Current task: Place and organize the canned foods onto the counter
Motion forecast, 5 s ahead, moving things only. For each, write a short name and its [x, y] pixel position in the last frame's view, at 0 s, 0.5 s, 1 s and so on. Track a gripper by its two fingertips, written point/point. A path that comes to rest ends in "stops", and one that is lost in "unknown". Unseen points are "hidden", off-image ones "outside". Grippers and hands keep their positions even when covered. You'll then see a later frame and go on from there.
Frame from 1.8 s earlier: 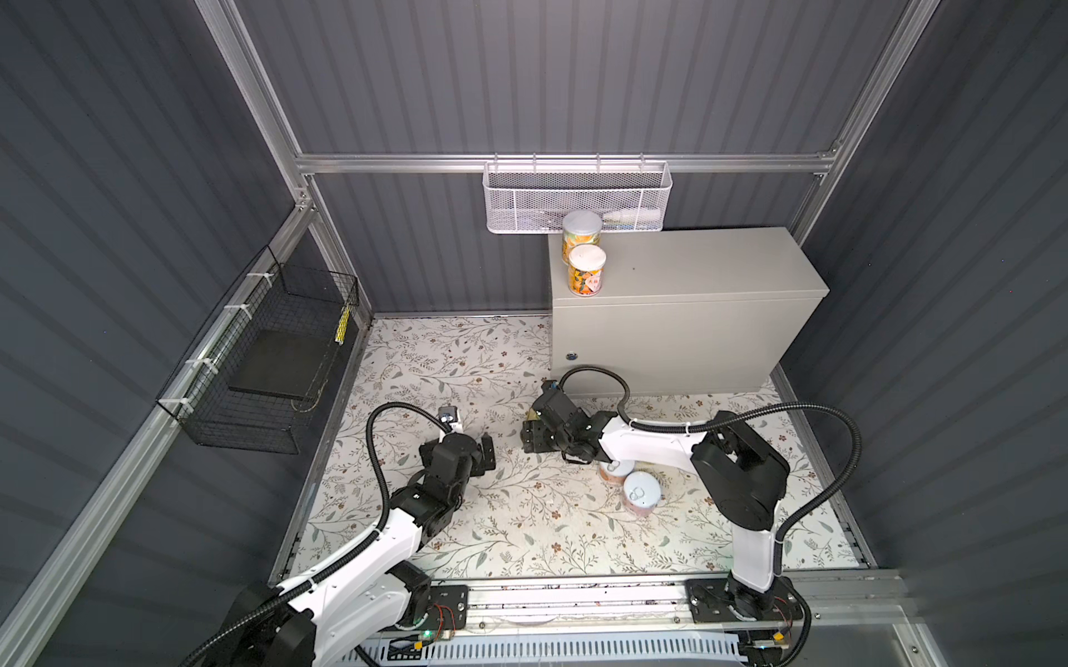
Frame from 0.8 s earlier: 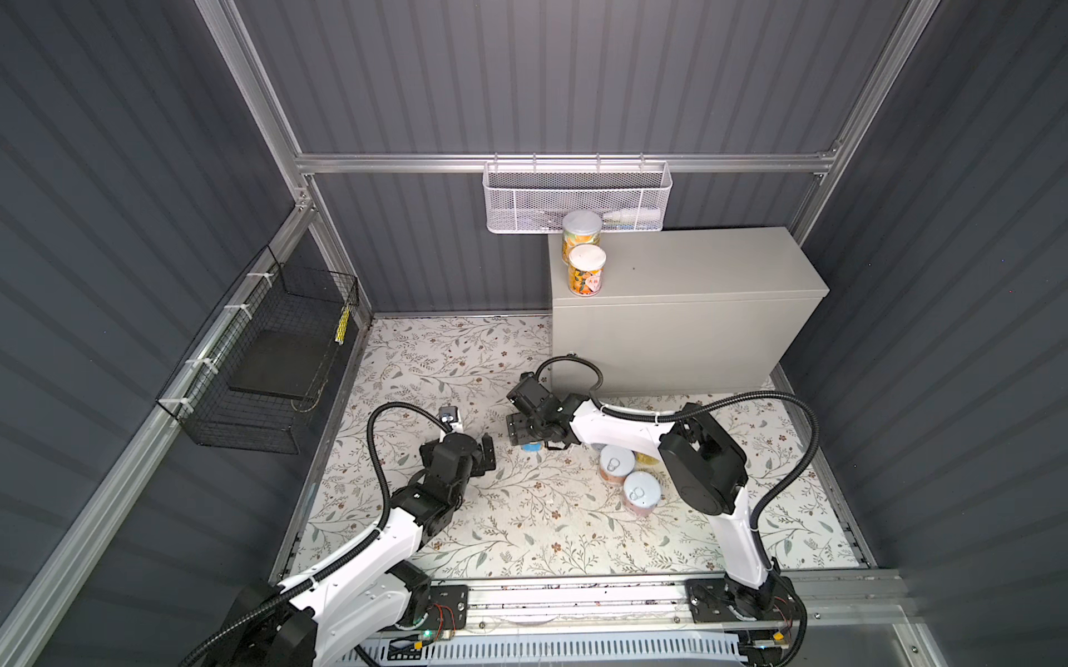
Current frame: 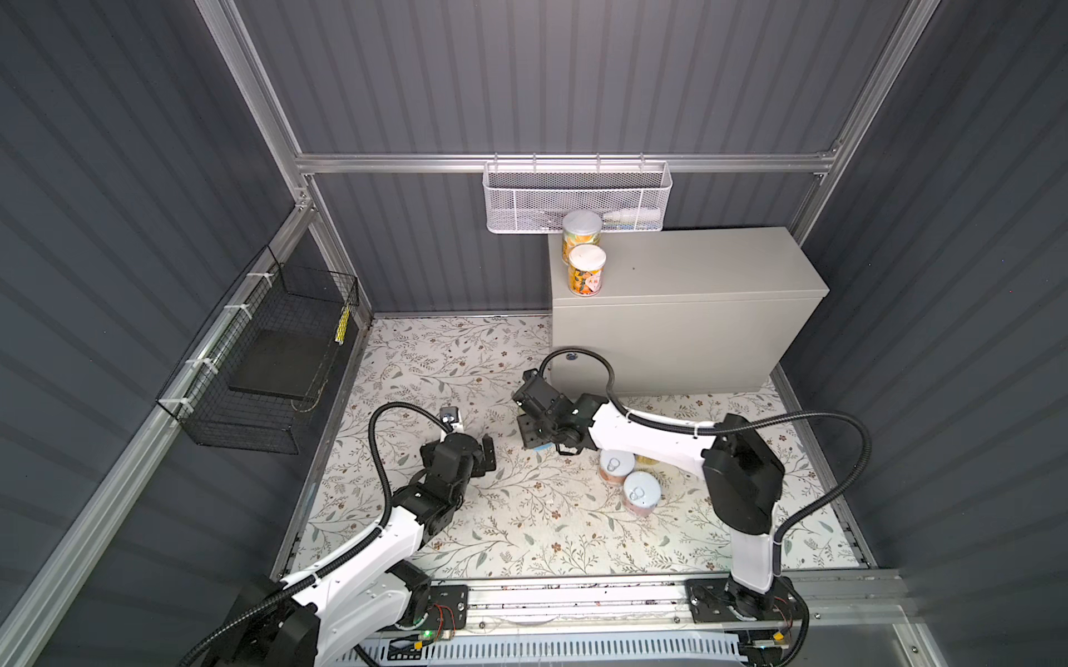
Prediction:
blue rectangular tin with gold lid: [537, 432] [561, 384] [630, 322] [644, 275] [646, 253] [644, 238] [636, 242] [629, 247] stops
robot's left gripper: [443, 441]/[486, 437] [445, 441]/[488, 437] [445, 441]/[488, 436] [445, 441]/[488, 437] [446, 442]/[489, 438] [449, 443]/[492, 440] [450, 445]/[493, 441] [451, 447]/[493, 444] [451, 448]/[493, 445] [453, 447]/[495, 444] [480, 432]/[521, 433]
robot's right gripper: [521, 428]/[543, 421] [549, 390]/[573, 382] [619, 324]/[645, 322] [627, 278]/[654, 276] [628, 255]/[655, 253] [625, 240]/[651, 237] [614, 246]/[639, 243] [612, 244]/[637, 241] [614, 249]/[660, 241] [661, 279]/[712, 279] [635, 355]/[677, 358]

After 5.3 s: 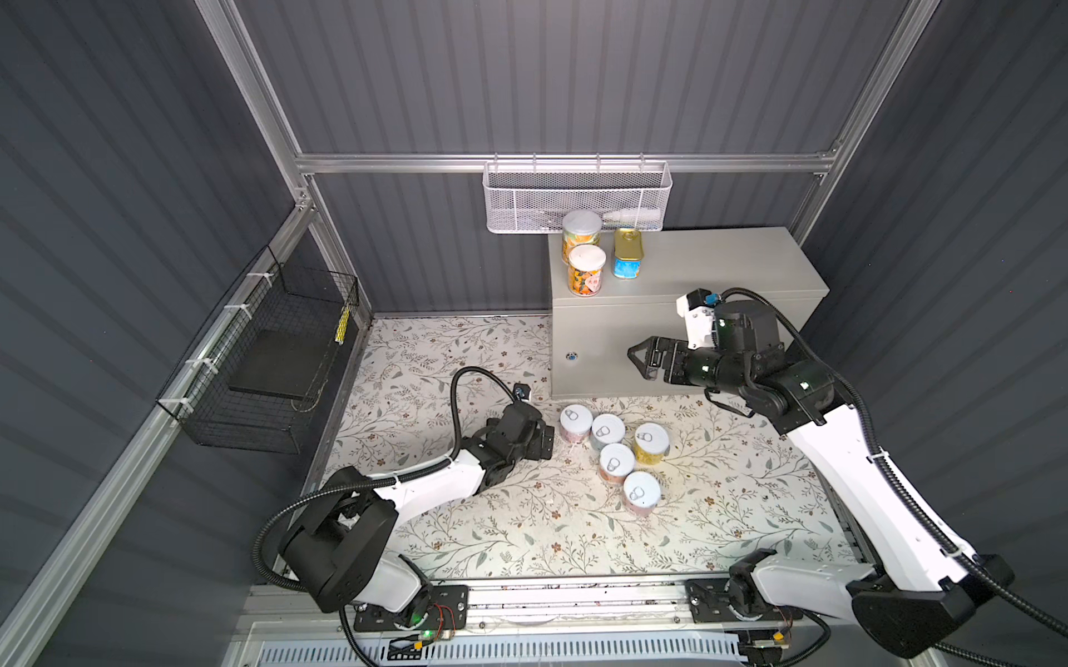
robot's left gripper: [507, 425]/[547, 431] [507, 431]/[547, 438] [507, 431]/[547, 437] [516, 432]/[555, 439] [563, 431]/[603, 443] [596, 447]/[635, 464] [616, 464]/[654, 483] [630, 478]/[669, 499] [626, 477]/[666, 500] [607, 477]/[647, 500] [622, 487]/[661, 510]
robot's right gripper: [628, 353]/[667, 358] [624, 349]/[661, 354] [630, 351]/[666, 355] [638, 383]/[678, 386] [662, 420]/[705, 422] [672, 439]/[715, 444] [673, 442]/[714, 446] [676, 444]/[716, 448] [680, 444]/[721, 449] [660, 456]/[697, 459] [668, 450]/[705, 455]

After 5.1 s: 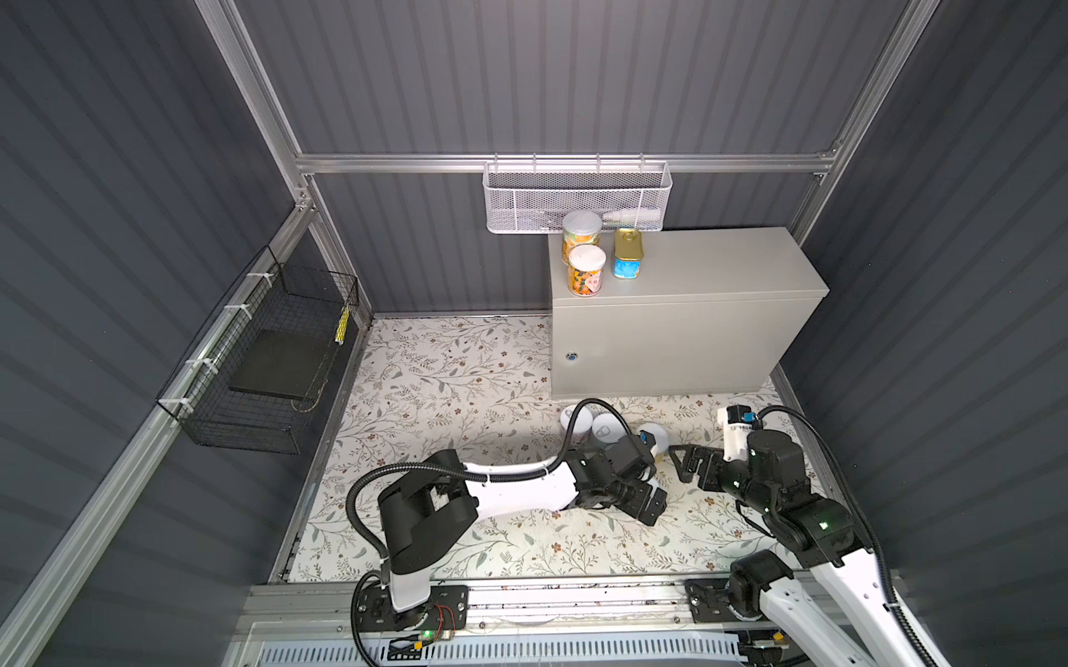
pink can with pull tab: [643, 490] hidden hidden hidden hidden hidden hidden [542, 430] [557, 428] stops
robot's left gripper: [625, 486]/[664, 509] [626, 487]/[665, 509] [630, 484]/[664, 502] [637, 477]/[668, 492] [627, 478]/[657, 494] [593, 476]/[624, 493] [543, 451]/[574, 459] [529, 423]/[560, 429] [544, 410]/[574, 415] [549, 414]/[578, 419] [551, 418]/[579, 422]
robot's right gripper: [670, 449]/[708, 454] [679, 447]/[718, 454] [678, 449]/[718, 456] [677, 449]/[717, 456] [674, 446]/[713, 453] [654, 441]/[688, 444] [635, 431]/[664, 431] [616, 436]/[644, 425] [588, 456]/[612, 428] [573, 450]/[597, 417] [555, 446]/[579, 412]

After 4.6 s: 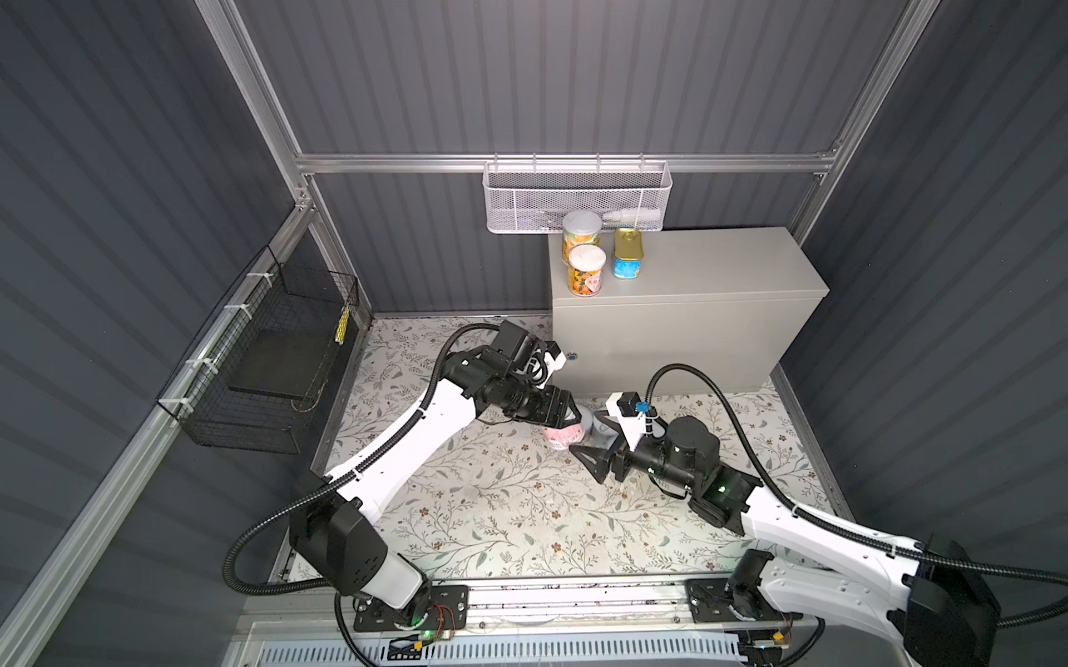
pink can with pull tab: [564, 430] [565, 429] [566, 427] [566, 427] [567, 426] [577, 423] [594, 418] [624, 417] [640, 413] [649, 365] [656, 306]
robot's left gripper: [550, 415]/[579, 419] [551, 418]/[579, 422] [553, 419]/[581, 423] [553, 418]/[581, 422] [553, 417]/[581, 420] [546, 415]/[584, 421] [532, 411]/[571, 419] [517, 414]/[556, 423] [505, 420]/[543, 427] [513, 430]/[548, 442] [514, 428]/[549, 439]
robot's right gripper: [570, 448]/[594, 416] [553, 445]/[577, 412] [549, 440]/[572, 408] [545, 436]/[568, 405] [545, 432]/[564, 407] [556, 428]/[578, 407] [574, 424]/[599, 407] [606, 422]/[634, 407] [621, 422]/[650, 408] [617, 392]/[648, 378] [633, 316]/[666, 309]

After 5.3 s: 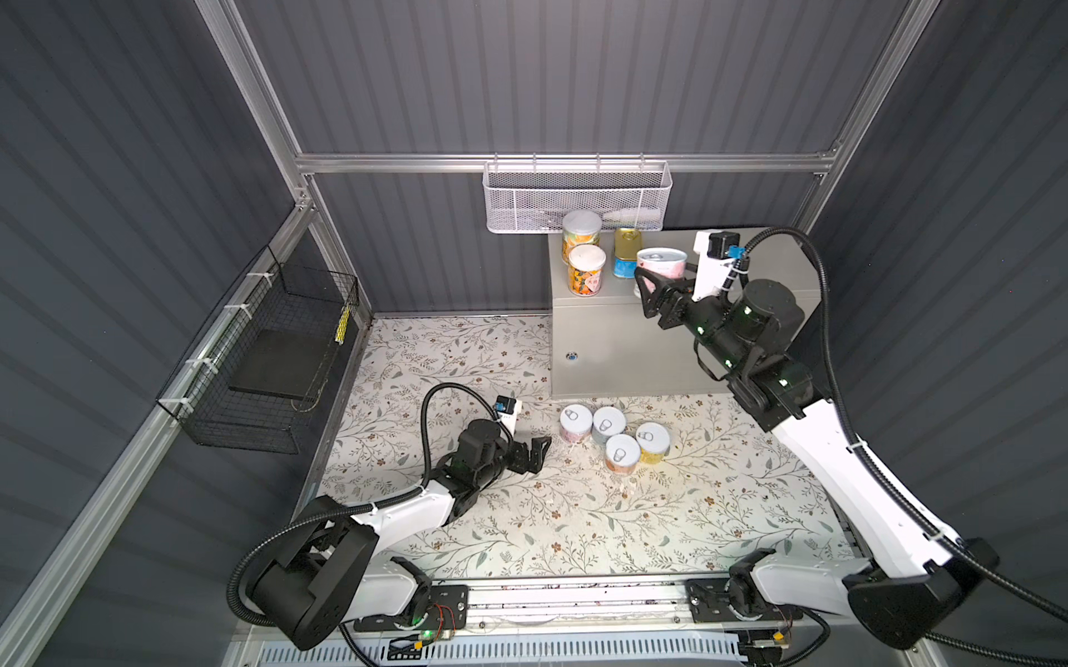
pink can with pull tab: [661, 270] [629, 267] stops
robot's left gripper: [514, 429]/[549, 440] [515, 429]/[550, 439] [516, 430]/[551, 440] [517, 434]/[552, 443] [518, 436]/[553, 444] [522, 436]/[556, 445] [523, 437]/[557, 446] [524, 436]/[559, 443] [540, 426]/[579, 430] [546, 422]/[585, 426] [555, 418]/[593, 424]
robot's right gripper: [635, 270]/[669, 263] [601, 270]/[633, 260] [608, 257]/[642, 249] [605, 263]/[638, 257] [606, 267]/[650, 259] [631, 281]/[677, 269] [664, 367]/[711, 357] [672, 417]/[715, 417] [671, 435]/[711, 439] [671, 439]/[709, 442] [670, 442]/[707, 447]

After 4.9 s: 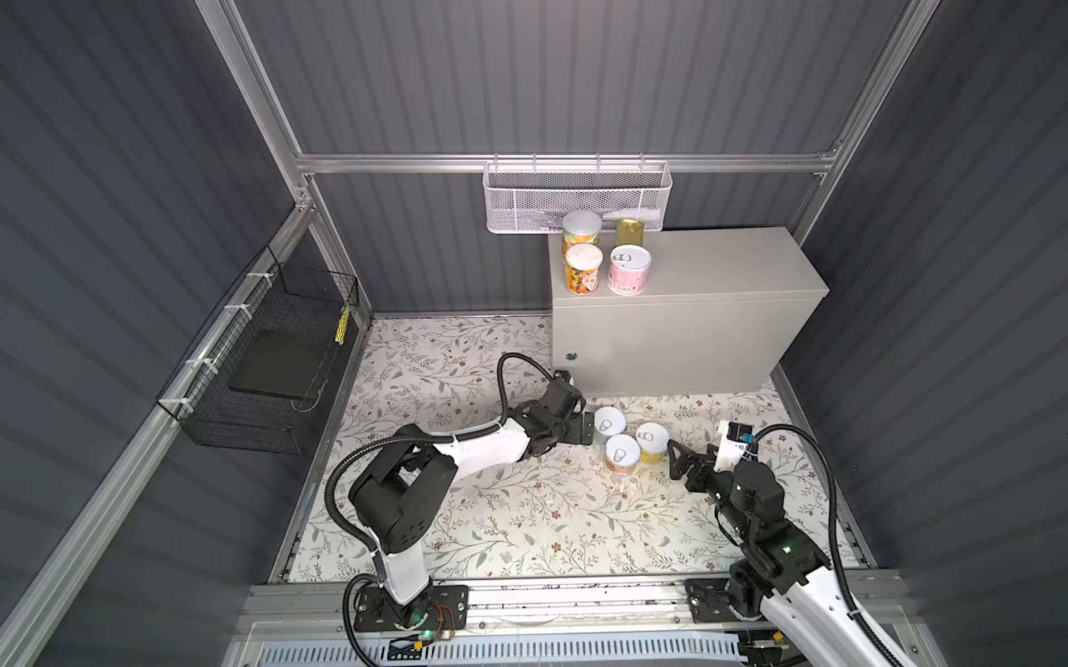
pale blue can with pull tab: [609, 425] [609, 425] [605, 425] [597, 424] [591, 425] stops
robot's left gripper: [553, 420]/[592, 425] [558, 415]/[597, 422] [552, 411]/[590, 417] [542, 409]/[580, 412] [527, 419]/[566, 422] [533, 423]/[571, 429] stops

